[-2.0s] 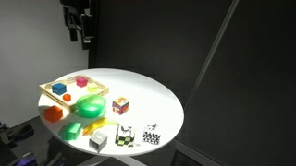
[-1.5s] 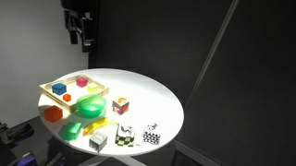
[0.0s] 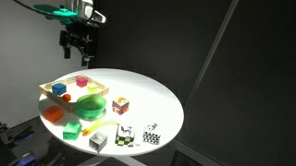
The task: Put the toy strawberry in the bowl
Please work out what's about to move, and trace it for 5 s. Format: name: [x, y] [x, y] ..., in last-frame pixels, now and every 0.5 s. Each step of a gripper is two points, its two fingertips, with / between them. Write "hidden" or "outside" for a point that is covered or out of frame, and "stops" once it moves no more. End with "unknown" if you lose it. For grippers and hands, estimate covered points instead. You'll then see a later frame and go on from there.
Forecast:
gripper: [83, 66]/[67, 59] [81, 68]/[65, 62] [81, 68]/[65, 62] [83, 70]/[68, 64] [83, 74]/[70, 68] [82, 75]/[69, 70] [75, 78]/[62, 73] [74, 80]/[61, 76] [74, 80]/[61, 76] [75, 85]/[62, 80] [75, 87]/[62, 83]

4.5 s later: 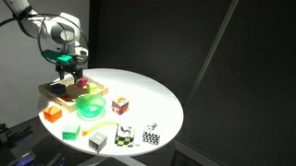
red toy strawberry: [67, 98] [67, 98] [67, 98] [67, 98] [67, 98] [67, 98] [67, 98] [67, 98] [67, 98] [67, 97] [68, 91]
gripper: [75, 84]/[62, 80] [75, 87]/[62, 83] [75, 88]/[62, 84] [75, 90]/[62, 86] [76, 91]/[63, 88] [76, 93]/[63, 89] [76, 94]/[64, 90] [75, 96]/[62, 92] [73, 98]/[63, 95] [71, 97]/[66, 96] [72, 92]/[66, 91]

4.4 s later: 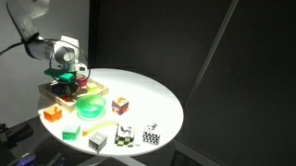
red toy strawberry: [67, 98] [68, 92] [68, 87] [71, 83] [76, 86] [81, 92] [84, 100] [86, 104] [92, 106] stops
gripper: [71, 98]/[65, 96] [72, 94]/[66, 92] [73, 87]/[67, 86] [76, 82]/[71, 80] [82, 85]/[76, 83] [88, 93]/[84, 90] [91, 100]/[88, 97] [94, 103]/[90, 99] [94, 102]/[88, 96] [93, 100]/[84, 92] [86, 93]/[76, 86]

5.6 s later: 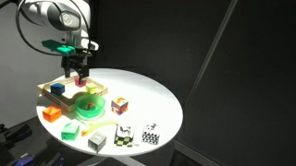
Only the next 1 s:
gripper: [81, 84]/[69, 78] [81, 75]/[68, 69] [75, 67]/[61, 61]

